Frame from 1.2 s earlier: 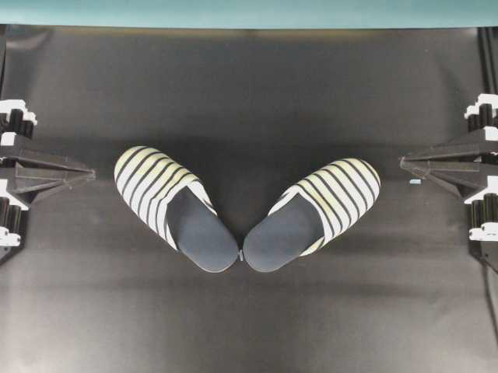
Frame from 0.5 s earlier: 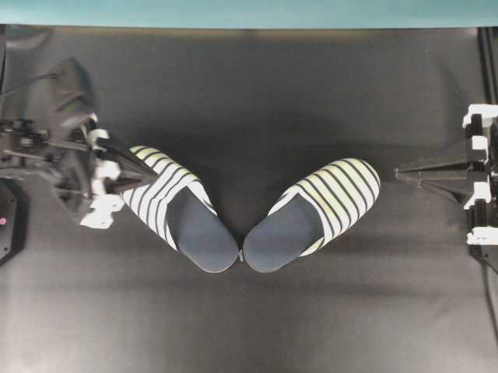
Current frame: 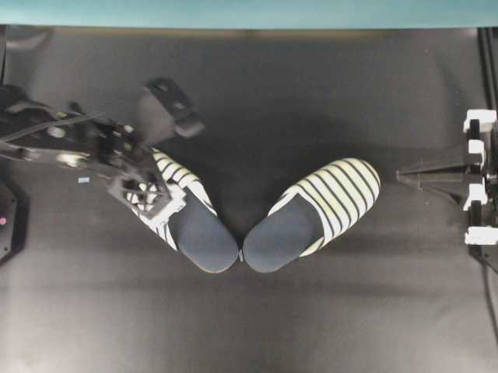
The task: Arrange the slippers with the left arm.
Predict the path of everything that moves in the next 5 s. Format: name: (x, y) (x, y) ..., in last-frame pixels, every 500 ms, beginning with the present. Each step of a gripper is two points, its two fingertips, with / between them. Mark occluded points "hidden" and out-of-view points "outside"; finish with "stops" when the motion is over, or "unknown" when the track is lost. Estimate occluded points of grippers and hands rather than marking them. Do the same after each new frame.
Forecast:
striped slipper: (175, 208) (175, 208) (187, 202) (198, 194) (207, 186) stops
striped slipper: (313, 214) (313, 214) (313, 214) (313, 214) (313, 214) (313, 214) (313, 214) (313, 214) (313, 214) (313, 214) (310, 204)
robot's left gripper: (156, 161)/(184, 197) (158, 165)/(186, 198) (173, 177)/(175, 181) (210, 149)/(211, 154) (211, 148)/(213, 153) (214, 151)/(215, 156) (211, 133)/(222, 178) (284, 141)/(272, 194) (332, 162)/(309, 206) (336, 187)/(318, 218) (337, 187)/(335, 191)

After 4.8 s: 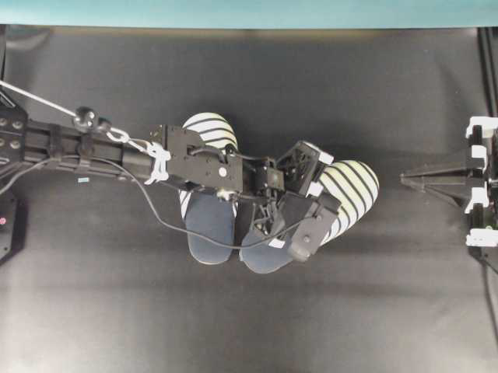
striped slipper: (310, 216) (308, 187) (290, 170) (281, 175) (280, 179) (279, 183) stops
robot's left gripper: (332, 196)/(330, 200) (327, 156)/(326, 162) (298, 138)/(299, 144) (286, 147)/(287, 152) (285, 145)/(288, 162) (284, 133)/(290, 180) (265, 113)/(272, 167) (220, 125)/(224, 182) (166, 118)/(169, 178) (139, 121)/(141, 182) (121, 124)/(123, 186)

